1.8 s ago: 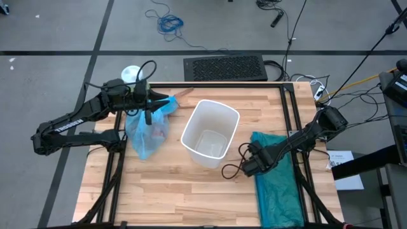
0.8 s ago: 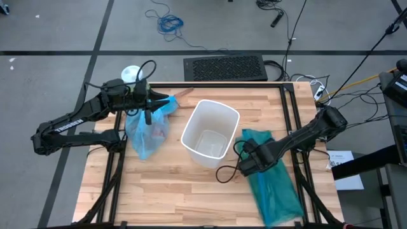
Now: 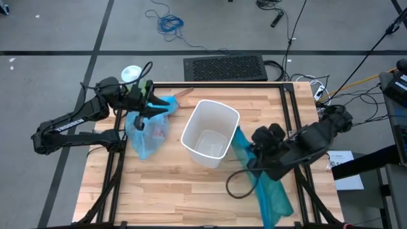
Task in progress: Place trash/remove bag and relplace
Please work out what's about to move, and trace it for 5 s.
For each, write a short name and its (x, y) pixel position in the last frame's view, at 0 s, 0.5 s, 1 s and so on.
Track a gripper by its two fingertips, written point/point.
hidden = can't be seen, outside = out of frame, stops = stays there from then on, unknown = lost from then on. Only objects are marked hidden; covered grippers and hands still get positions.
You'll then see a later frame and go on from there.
teal plastic trash bag: (262, 175) (254, 143) (260, 73) (261, 80) (254, 83) (250, 80) (245, 87) (229, 95) (220, 90) (209, 88) (207, 91)
robot's left gripper: (169, 105)/(168, 110) (169, 105)/(168, 110) (171, 104)/(170, 109) (182, 117)/(180, 122) (191, 126)/(189, 132) (196, 116)/(195, 122) (188, 88)/(189, 94) (180, 79)/(182, 85) (166, 91)/(165, 97) (172, 93)/(171, 99) (176, 91)/(176, 98)
robot's right gripper: (248, 148)/(248, 148) (252, 122)/(252, 122) (276, 79)/(276, 79) (270, 70)/(270, 70) (266, 49)/(266, 49) (267, 43)/(267, 43) (272, 43)/(272, 43) (234, 43)/(234, 43) (199, 61)/(199, 61) (183, 64)/(183, 64) (175, 68)/(175, 68)

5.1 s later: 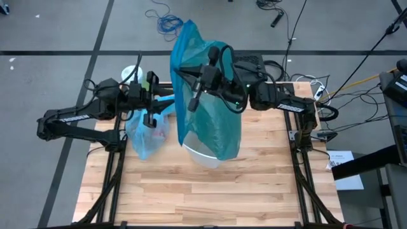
teal plastic trash bag: (207, 91) (207, 90) (207, 89) (207, 90) (202, 102) (200, 107) (203, 102) (203, 103) (200, 109) (197, 108) (193, 102)
robot's left gripper: (177, 92)/(177, 99) (176, 96)/(174, 108) (181, 93)/(180, 104) (183, 94)/(183, 100) (171, 103)/(171, 103) (168, 101)/(168, 101) (169, 96)/(169, 96) stops
robot's right gripper: (175, 68)/(175, 68) (176, 68)/(176, 68) (176, 68)/(176, 68) (176, 70)/(176, 70) (178, 82)/(178, 82) (197, 78)/(202, 67) (214, 83)/(222, 69) (216, 75)/(228, 60) (230, 85)/(244, 72) (213, 140)/(213, 140) (208, 118)/(208, 118)

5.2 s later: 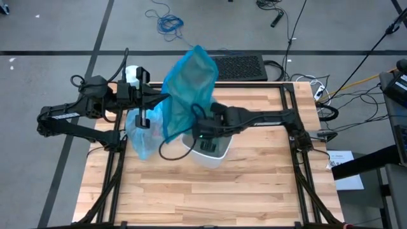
teal plastic trash bag: (192, 101) (190, 109) (191, 110) (191, 111) (191, 112) (191, 112) (193, 112) (197, 123) (196, 128) (196, 131) (199, 128)
robot's left gripper: (170, 94)/(170, 94) (170, 95)/(170, 95) (169, 101)/(169, 101) (168, 107)/(168, 107) (167, 111)/(167, 111) (168, 111)/(168, 111) (168, 110)/(168, 110) (174, 115)/(174, 115) (176, 118)/(176, 118) (180, 119)/(180, 119) (179, 120)/(179, 120)
robot's right gripper: (207, 126)/(207, 126) (212, 130)/(212, 130) (236, 102)/(236, 102) (218, 93)/(218, 93) (205, 92)/(205, 91) (196, 95)/(195, 94) (193, 103)/(193, 103) (204, 120)/(204, 120) (212, 126)/(212, 126) (216, 130)/(219, 122) (225, 98)/(226, 96)

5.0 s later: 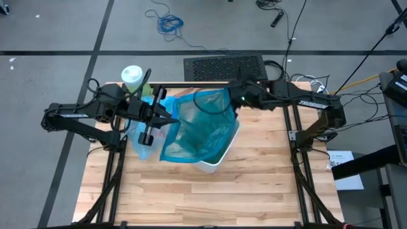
teal plastic trash bag: (199, 128) (197, 135) (197, 139) (199, 135) (201, 133) (204, 133) (207, 133) (210, 134) (213, 135) (216, 136) (216, 137)
white plastic bin: (209, 136) (209, 136) (209, 136) (209, 137) (211, 138) (213, 139) (216, 141) stops
robot's left gripper: (179, 120)/(179, 120) (179, 121)/(179, 121) (180, 121)/(180, 121) (182, 119)/(182, 119) (187, 121)/(187, 121) (187, 121)/(187, 121) (187, 122)/(187, 122) (200, 126)/(200, 126) (211, 118)/(211, 118) (207, 121)/(207, 121) (207, 123)/(206, 127)
robot's right gripper: (226, 95)/(226, 94) (210, 105)/(210, 105) (217, 131)/(217, 131) (225, 127)/(225, 127) (213, 116)/(213, 116) (210, 135)/(210, 135) (225, 124)/(225, 124) (241, 111)/(241, 111) (239, 116)/(239, 116) (227, 109)/(227, 109) (228, 104)/(228, 104)

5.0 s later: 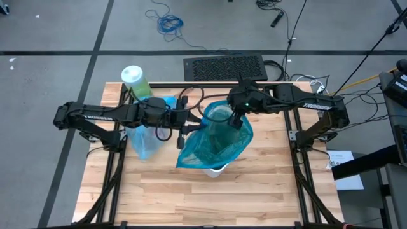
robot's left gripper: (207, 123)/(206, 127) (203, 117)/(203, 127) (194, 104)/(195, 114) (190, 104)/(190, 114) (202, 117)/(202, 120) (197, 123)/(197, 123) stops
robot's right gripper: (228, 104)/(228, 104) (229, 104)/(229, 104) (229, 104)/(229, 104) (229, 106)/(229, 106) (232, 110)/(232, 110) (243, 115)/(243, 115) (246, 121)/(246, 121) (246, 117)/(246, 117) (233, 119)/(233, 119) (227, 101)/(227, 101) (231, 106)/(231, 106)

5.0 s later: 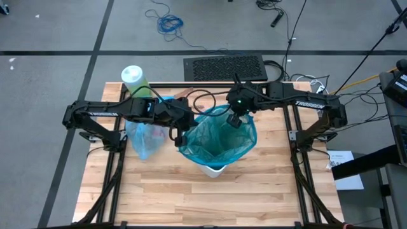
robot's left gripper: (197, 124)/(197, 124) (196, 122)/(196, 122) (191, 127)/(191, 127) (188, 128)/(188, 128) (191, 129)/(191, 129) (195, 136)/(195, 136) stops
robot's right gripper: (231, 106)/(231, 106) (237, 108)/(237, 108) (249, 111)/(249, 111) (253, 118)/(253, 118) (255, 119)/(255, 119) (257, 132)/(257, 132) (244, 150)/(244, 150) (248, 134)/(248, 134) (242, 122)/(242, 122) (253, 123)/(253, 123) (256, 137)/(256, 137)

